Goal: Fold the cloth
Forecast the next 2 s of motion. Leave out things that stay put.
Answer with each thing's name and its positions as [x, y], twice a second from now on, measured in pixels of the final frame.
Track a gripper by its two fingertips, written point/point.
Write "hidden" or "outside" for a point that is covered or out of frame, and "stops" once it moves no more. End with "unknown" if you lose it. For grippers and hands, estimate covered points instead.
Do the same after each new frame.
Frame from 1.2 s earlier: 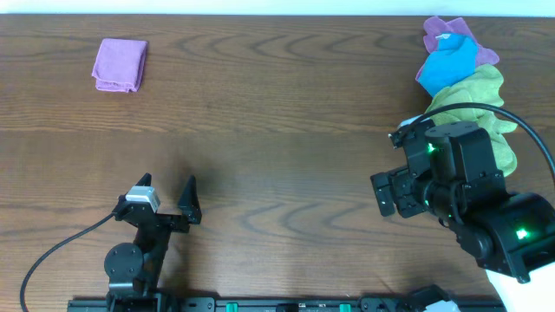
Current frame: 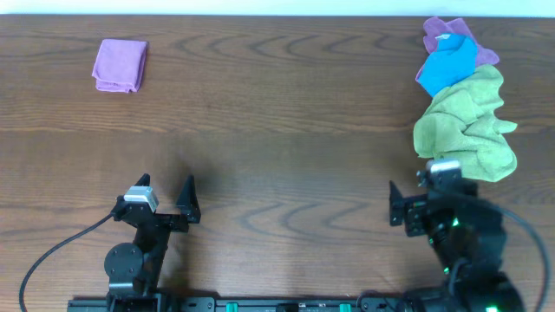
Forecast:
robot's right gripper: [389, 184]/[440, 175] [376, 207]/[420, 198] stops

